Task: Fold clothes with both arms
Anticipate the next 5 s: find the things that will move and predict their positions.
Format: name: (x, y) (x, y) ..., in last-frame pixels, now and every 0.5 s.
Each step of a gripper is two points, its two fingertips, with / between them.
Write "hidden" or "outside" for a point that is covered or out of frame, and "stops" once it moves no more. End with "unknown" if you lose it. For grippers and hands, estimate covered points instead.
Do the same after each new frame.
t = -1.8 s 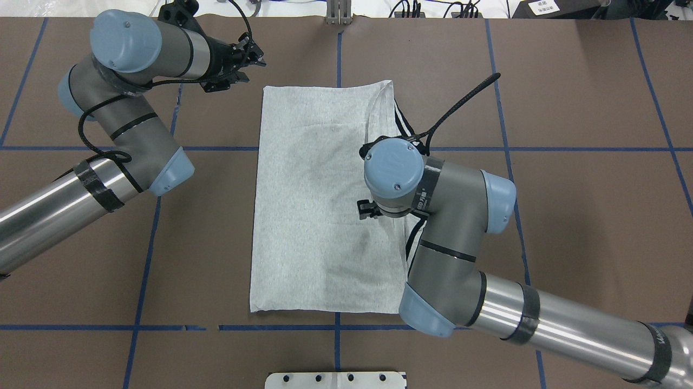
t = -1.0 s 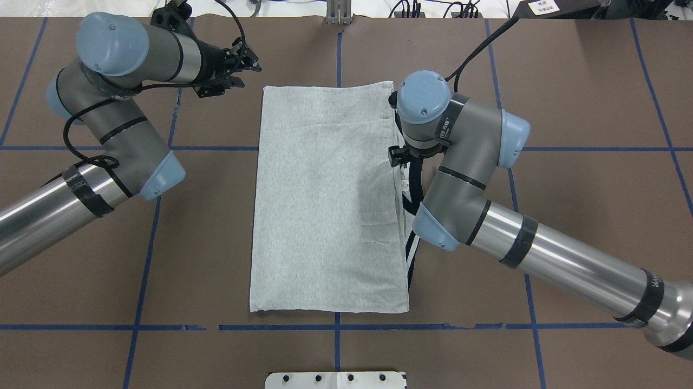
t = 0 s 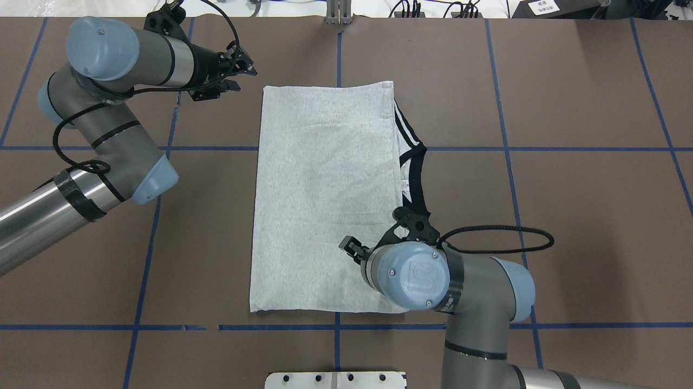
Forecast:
robot's left gripper: (239, 86)/(255, 72) (239, 86)/(255, 71) (240, 85)/(256, 71) (240, 85)/(256, 71) (240, 85)/(255, 71) (240, 85)/(255, 70) (240, 96)/(256, 79) (255, 185)/(270, 166) (261, 260)/(277, 241) (255, 301)/(275, 280) (253, 314)/(274, 293)
robot's right gripper: (354, 251)/(388, 276) (362, 274)/(393, 302) (366, 276)/(398, 304) (369, 284)/(400, 311) (376, 288)/(397, 306) (386, 286)/(389, 289) (387, 268)/(391, 272) (382, 280)/(385, 283) (382, 286)/(386, 290) stops

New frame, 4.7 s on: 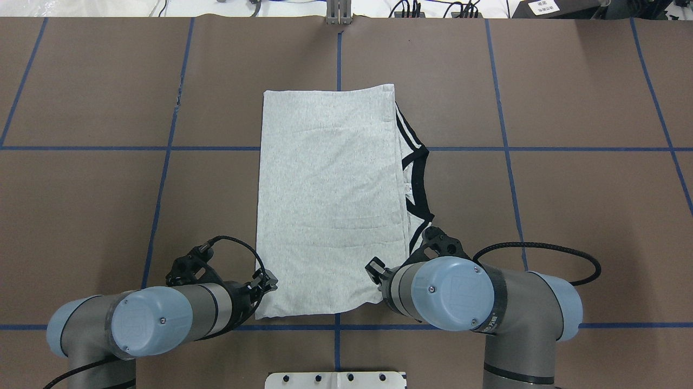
grey t-shirt with black trim: (336, 200) (336, 200) (336, 200) (338, 206) (344, 218) (343, 189) (345, 181) (346, 176) stops
robot's left gripper: (254, 306)/(275, 285) (253, 317)/(274, 296) (262, 313)/(267, 307) (274, 311)/(275, 310) (281, 295)/(282, 294) (268, 226)/(268, 225) (266, 170)/(267, 170) (265, 159)/(266, 159) (263, 151)/(264, 150) (244, 118)/(256, 107) (231, 107)/(244, 100)
robot's right gripper: (383, 287)/(386, 290) (382, 287)/(386, 290) (382, 287)/(386, 290) (385, 287)/(389, 290) (398, 283)/(402, 288) (404, 220)/(408, 224) (394, 169)/(397, 172) (385, 154)/(388, 157) (386, 148)/(393, 156) (405, 98)/(431, 118) (438, 93)/(471, 111)

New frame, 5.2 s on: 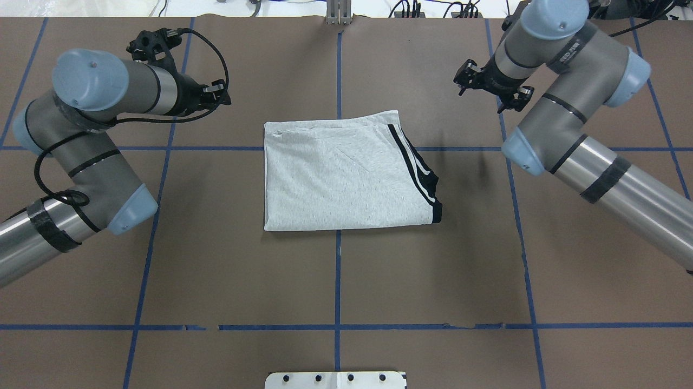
robot's left gripper: (212, 104)/(226, 100) (133, 87)/(148, 87) (26, 66)/(41, 70) outside outside outside stops
robot's right gripper: (465, 93)/(500, 109) (559, 84)/(599, 93) (680, 80)/outside outside outside outside outside stops

